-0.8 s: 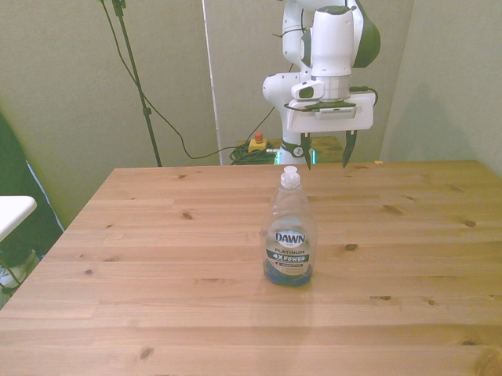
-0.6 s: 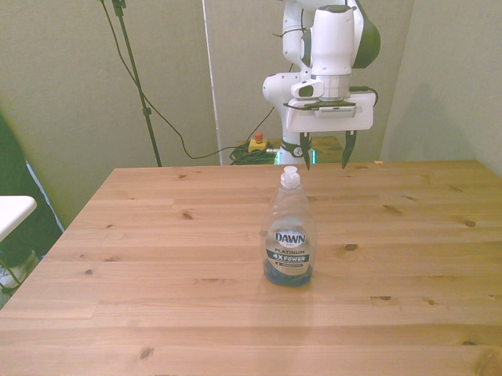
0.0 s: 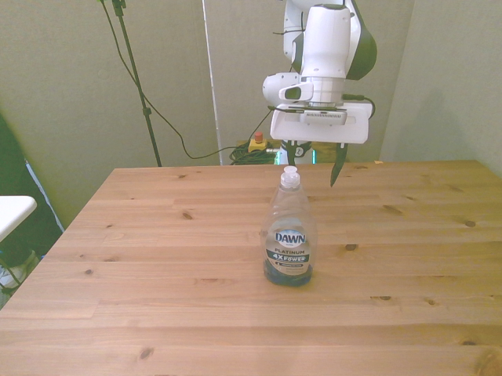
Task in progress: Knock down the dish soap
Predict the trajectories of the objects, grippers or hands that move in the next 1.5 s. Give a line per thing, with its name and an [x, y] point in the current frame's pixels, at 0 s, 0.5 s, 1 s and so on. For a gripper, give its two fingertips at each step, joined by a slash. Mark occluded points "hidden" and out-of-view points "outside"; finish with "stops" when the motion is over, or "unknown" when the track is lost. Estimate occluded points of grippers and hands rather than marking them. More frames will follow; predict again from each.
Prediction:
robot gripper: [293, 185]/[331, 186] [287, 199]/[314, 203] [279, 208]/[298, 211] [271, 218]/[283, 219]

